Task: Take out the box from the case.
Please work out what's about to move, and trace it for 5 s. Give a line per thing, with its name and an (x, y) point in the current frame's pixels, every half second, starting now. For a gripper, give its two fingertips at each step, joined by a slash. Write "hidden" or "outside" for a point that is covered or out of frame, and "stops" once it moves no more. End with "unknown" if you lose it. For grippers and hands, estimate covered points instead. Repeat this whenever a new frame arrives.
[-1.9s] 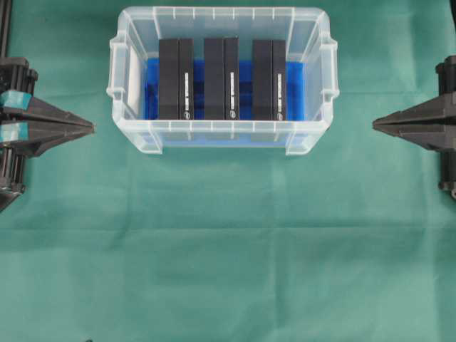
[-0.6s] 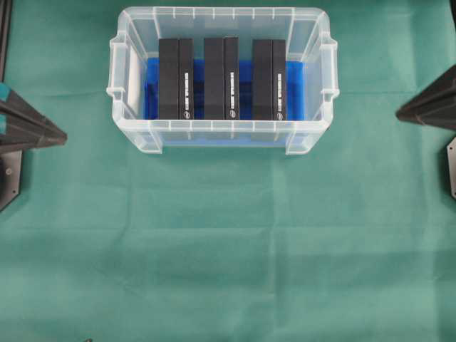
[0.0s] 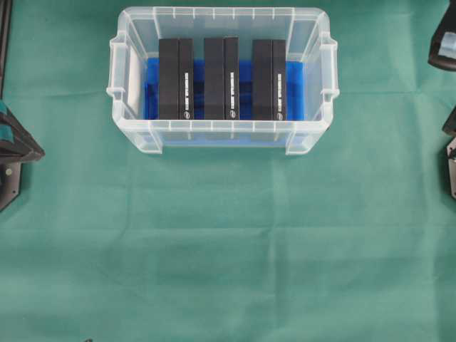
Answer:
robot's left gripper: (38, 149)/(39, 150) (33, 147)/(33, 147) (24, 139)/(24, 139) (14, 79)/(15, 79) (22, 58)/(30, 59) (3, 60)/(51, 62) (3, 60)/(52, 62) (3, 60)/(52, 62) (7, 60)/(55, 60) stops
robot's right gripper: (455, 133)/outside (442, 133)/(446, 132) (429, 132)/(433, 131) (423, 79)/(427, 79) (413, 53)/(416, 53) (389, 56)/(436, 53) (387, 51)/(444, 50) (387, 50)/(444, 51) (373, 54)/(429, 58) (304, 45)/(360, 49) (236, 59)/(291, 61)

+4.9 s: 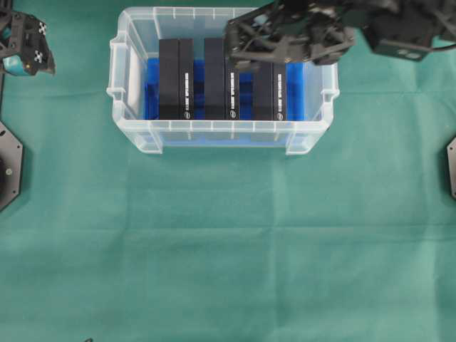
robot's right gripper: (248, 56)/(303, 58) (209, 63)/(263, 66) (183, 69)/(237, 71) (187, 70)/(241, 71) (188, 70)/(241, 71) (188, 71)/(241, 72) (189, 75)/(241, 75) (194, 76)/(245, 77) (198, 70)/(247, 72) (201, 74)/(248, 76) (205, 77)/(241, 79)

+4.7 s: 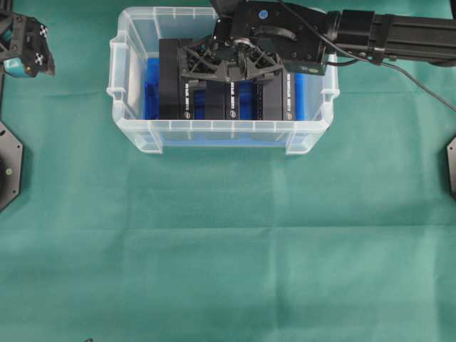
black rectangular box: (222, 83) (223, 83) (225, 83) (225, 79) (230, 73) (230, 60) (234, 55) (236, 53) (236, 52) (237, 51) (237, 85)
robot's right gripper: (200, 76)/(247, 77) (205, 81)/(240, 83) (206, 78)/(242, 81) (203, 68)/(241, 72) (207, 48)/(248, 53) (205, 30)/(249, 36) (210, 18)/(257, 24) (210, 18)/(257, 24) (211, 15)/(258, 21) (211, 15)/(258, 21) (210, 44)/(257, 49)

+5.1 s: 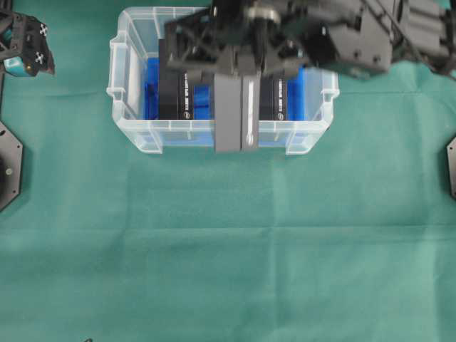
black rectangular box: (237, 95) (233, 142) (229, 189) (227, 224) (223, 227) (229, 238) (232, 237) (232, 236) (234, 235) (231, 227) (231, 226)
robot's right gripper: (209, 60)/(257, 64) (204, 131)/(254, 135) (206, 194)/(257, 199) (200, 208)/(250, 212) (201, 216)/(244, 218) (209, 231)/(248, 234) (213, 224)/(250, 228) (212, 222)/(248, 225) (215, 221)/(252, 224) (206, 215)/(257, 218) (206, 213)/(257, 216)

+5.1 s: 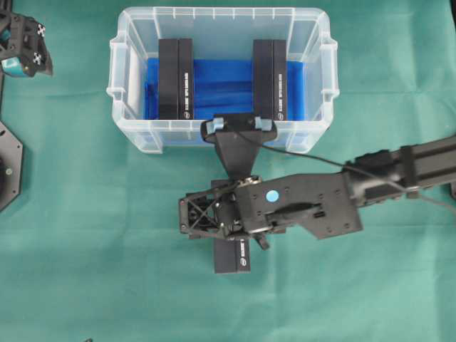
robot's left gripper: (5, 61)/(52, 62) (5, 61)/(52, 61) (5, 61)/(52, 62) (5, 63)/(53, 63) (4, 64)/(51, 64) (5, 65)/(52, 64) (5, 65)/(53, 64) (5, 65)/(53, 64) (5, 65)/(53, 64) (10, 66)/(58, 65) (68, 58)/(119, 61)
robot's right gripper: (205, 211)/(257, 215) (192, 185)/(252, 191) (208, 188)/(267, 192) (295, 191)/(356, 194) (363, 187)/(422, 189) (361, 135)/(418, 137) (364, 74)/(417, 76) (372, 56)/(425, 57) stops

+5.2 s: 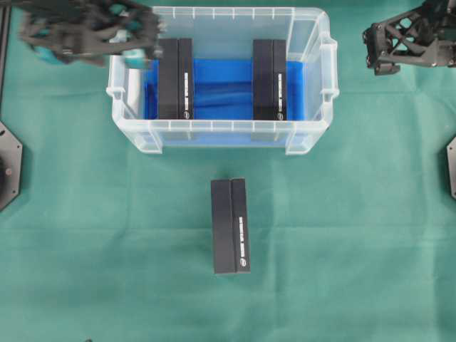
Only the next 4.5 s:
robot's left gripper: (102, 55)/(153, 59) (155, 50)/(207, 55) (151, 54)/(203, 58) (151, 54)/(203, 58) (150, 54)/(202, 58) (150, 56)/(202, 60) (149, 63)/(198, 66) (151, 67)/(197, 68) (155, 77)/(199, 79) (156, 77)/(199, 78)
robot's right gripper: (372, 57)/(425, 59) (372, 57)/(424, 58) (371, 59)/(423, 59) (371, 59)/(423, 60) (369, 59)/(422, 60) (369, 59)/(421, 60) (369, 61)/(421, 61) (366, 61)/(418, 61) (365, 61)/(417, 62) (360, 59)/(411, 60)

